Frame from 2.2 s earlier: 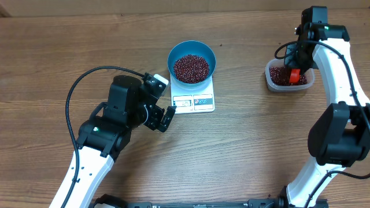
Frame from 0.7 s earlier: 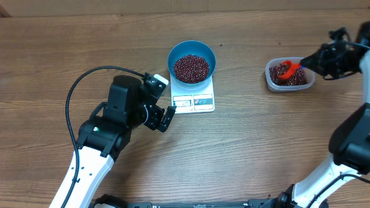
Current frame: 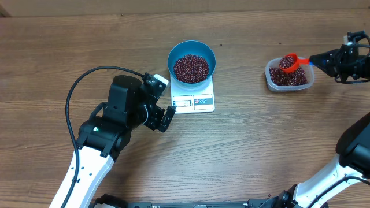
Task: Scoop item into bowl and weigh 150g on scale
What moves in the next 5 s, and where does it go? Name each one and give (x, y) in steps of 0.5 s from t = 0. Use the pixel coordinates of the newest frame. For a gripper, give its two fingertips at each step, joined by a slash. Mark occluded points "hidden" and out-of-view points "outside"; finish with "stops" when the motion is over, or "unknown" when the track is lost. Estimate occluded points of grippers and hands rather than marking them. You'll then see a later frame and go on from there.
red scoop with blue handle: (294, 62) (267, 56) (236, 51) (210, 55) (204, 57) (206, 53) hidden hidden hidden hidden (213, 41)
robot's right gripper: (310, 60)/(310, 60) (286, 53)/(286, 53) (251, 46)/(251, 46) (217, 48)/(217, 48) (210, 51)/(210, 51) (209, 46)/(209, 46) (204, 48)/(204, 48) (202, 48)/(202, 48) (201, 50)/(201, 50) (201, 50)/(201, 50) (227, 33)/(227, 33)

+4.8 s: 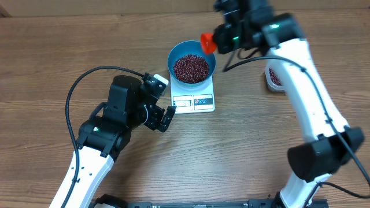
red scoop with blue handle: (211, 42) (216, 39) (202, 44) (206, 42) (205, 46) (205, 50) (204, 53) (204, 55) (203, 56) (197, 54) (200, 50)
robot's right gripper: (217, 38)/(217, 38) (224, 35)/(224, 35) (208, 41)/(208, 41) (211, 39)/(211, 39) (209, 42)/(209, 42) (208, 47)/(208, 47) (208, 48)/(208, 48) (208, 49)/(208, 49) (206, 52)/(206, 52) (201, 49)/(201, 49) (208, 43)/(208, 43)

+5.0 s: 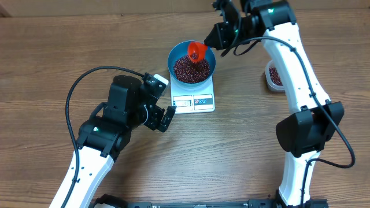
red scoop with blue handle: (200, 50) (201, 50) (204, 50) (198, 51) (203, 49) (206, 48) (209, 47) (226, 43) (287, 53) (301, 60) (300, 61)
robot's right gripper: (208, 43)/(208, 43) (213, 42)/(213, 42) (213, 42)/(213, 42) (202, 47)/(202, 47) (207, 44)/(207, 44) (220, 38)/(220, 38) (220, 38)/(220, 38) (235, 35)/(235, 35) (311, 47)/(311, 47) (303, 52)/(303, 52) (299, 51)/(299, 51)

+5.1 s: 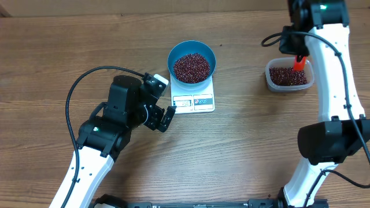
red scoop with blue handle: (299, 61) (302, 68) (297, 75) (294, 82) stops
robot's right gripper: (298, 51)/(298, 51) (309, 61)/(309, 61) (295, 59)/(309, 72) (290, 75)/(312, 92) (300, 76)/(326, 92) (291, 59)/(327, 69) (285, 82)/(323, 88) (287, 81)/(326, 87) (298, 58)/(340, 60) (292, 79)/(332, 78) (276, 104)/(311, 101)

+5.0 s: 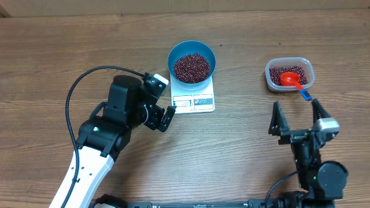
robot's left gripper: (148, 92)/(174, 108) (148, 92)/(174, 108) (148, 92)/(174, 108) (148, 92)/(174, 108) (146, 93)/(173, 110) (119, 100)/(151, 110) (107, 115)/(139, 120) (103, 121)/(134, 123) stops
robot's right gripper: (276, 104)/(311, 101) (266, 114)/(298, 110) (263, 117)/(293, 114) stops

